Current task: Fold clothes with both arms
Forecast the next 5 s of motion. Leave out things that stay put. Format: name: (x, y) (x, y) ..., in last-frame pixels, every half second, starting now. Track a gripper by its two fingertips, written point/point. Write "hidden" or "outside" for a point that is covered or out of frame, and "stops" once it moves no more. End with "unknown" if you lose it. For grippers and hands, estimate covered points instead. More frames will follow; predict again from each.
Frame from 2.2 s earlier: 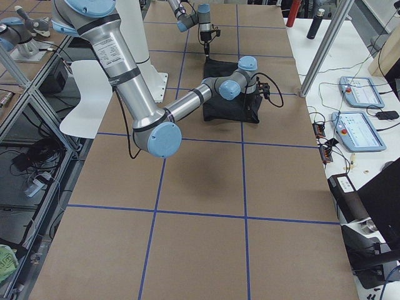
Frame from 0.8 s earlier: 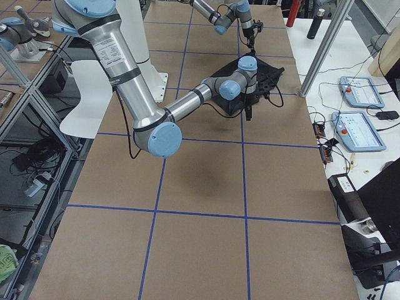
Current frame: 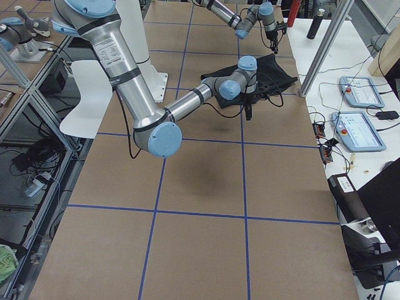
black garment: (250, 82) (250, 82) (250, 82) (250, 82) (250, 82) (250, 82) (250, 82) (250, 82) (242, 84) (233, 88) (228, 89)
robot's left gripper: (277, 51)/(277, 53) (276, 38)/(272, 44) (268, 36)/(264, 42) (265, 37)/(262, 42) (262, 39)/(260, 44) (261, 41)/(258, 46) stops
robot's right gripper: (246, 108)/(248, 120) (246, 107)/(247, 119) (248, 101)/(249, 113) (245, 94)/(243, 105) (239, 94)/(237, 104) (237, 97)/(236, 106) (237, 99)/(236, 105) (238, 101)/(238, 102) (228, 96)/(228, 97) (205, 93)/(205, 93) (198, 95)/(198, 96)

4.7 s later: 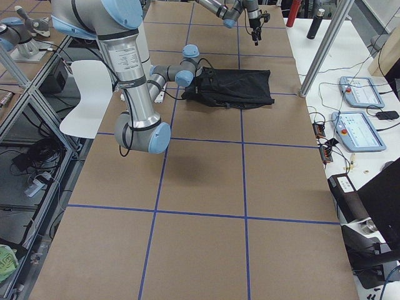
robot's right gripper: (200, 95)/(200, 95) (199, 94)/(198, 97) (202, 84)/(201, 93) (198, 89)/(198, 94) (194, 91)/(195, 95) (192, 90)/(192, 93) (191, 91)/(191, 93) (190, 90)/(191, 93) (191, 92)/(191, 92) (192, 92)/(192, 92) (188, 101)/(188, 101)

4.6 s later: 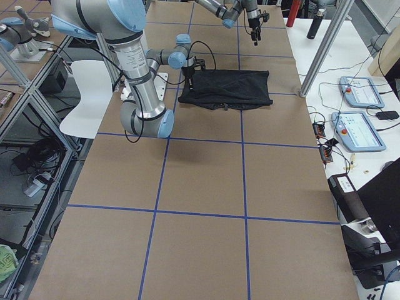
robot's left gripper: (259, 41)/(256, 46) (259, 41)/(256, 46) (260, 41)/(256, 46) (257, 44)/(255, 48) (234, 55)/(233, 57) (205, 65)/(205, 66) (189, 69)/(191, 70) (186, 71)/(189, 72) (186, 73)/(187, 74) stops
robot's right gripper: (192, 93)/(192, 93) (187, 102)/(187, 102) (185, 102)/(185, 103) (195, 94)/(195, 101) (202, 90)/(200, 101) (203, 92)/(200, 104) (203, 91)/(200, 104) (203, 91)/(200, 103) (203, 91)/(200, 103) (203, 92)/(200, 104) (204, 95)/(200, 106)

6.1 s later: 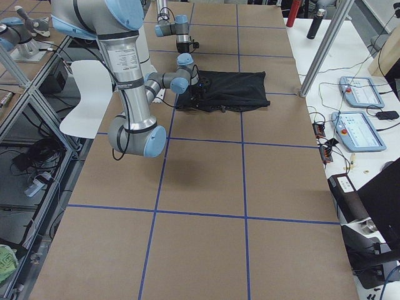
black garment: (223, 91) (223, 91) (223, 91) (223, 91) (223, 91) (223, 91) (221, 90) (215, 88) (209, 86) (204, 85) (208, 87)
robot's left gripper: (186, 73)/(186, 74) (186, 73)/(186, 73) (185, 73)/(186, 73) (185, 73)/(185, 73) (185, 73)/(185, 73) (185, 73)/(185, 73) (185, 73)/(186, 73) (184, 70)/(184, 70) (177, 56)/(177, 56) (174, 50)/(174, 50) (191, 55)/(191, 55)
robot's right gripper: (202, 99)/(198, 108) (200, 102)/(197, 108) (199, 102)/(196, 109) (199, 103)/(196, 109) (199, 104)/(196, 109) (198, 105)/(197, 109) (198, 106)/(197, 106) (195, 99)/(195, 100) (182, 88)/(181, 89) (180, 83)/(180, 83) (194, 87)/(194, 87)

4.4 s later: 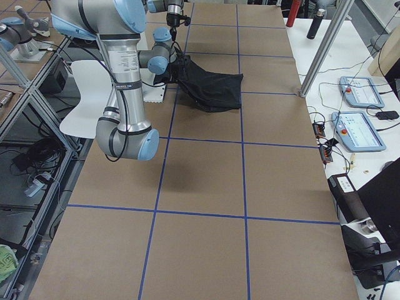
black garment: (204, 84) (208, 87) (212, 88) (217, 89) (220, 89) (223, 90) (225, 90) stops
robot's left gripper: (173, 50)/(173, 50) (188, 54)/(188, 54) (206, 56)/(206, 56) (220, 59)/(220, 59) (231, 65)/(231, 65) (238, 67)/(238, 67) (242, 60)/(244, 64) (243, 55)/(244, 59) stops
robot's right gripper: (179, 83)/(179, 83) (191, 86)/(191, 87) (204, 92)/(203, 92) (212, 96)/(212, 96) (221, 98)/(221, 98) (230, 100)/(230, 101) (240, 95)/(238, 102) (232, 76)/(229, 87) (213, 76)/(210, 85) (215, 86)/(214, 88) (231, 91)/(231, 91)

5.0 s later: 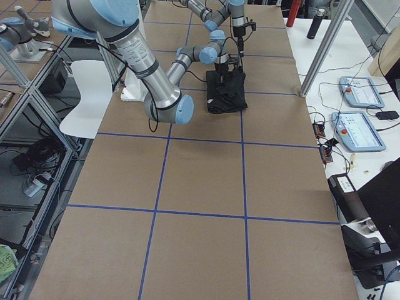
robot's left gripper: (241, 53)/(242, 57) (241, 53)/(241, 57) (241, 53)/(241, 57) (244, 42)/(242, 48) (247, 18)/(242, 25) (242, 1)/(238, 7) outside outside outside/(222, 1) outside/(219, 1) outside
robot's right gripper: (230, 91)/(230, 91) (252, 97)/(252, 97) (257, 97)/(257, 98) (253, 102)/(255, 111) (242, 128)/(246, 141) (228, 166)/(235, 184) (204, 194)/(208, 216) stops

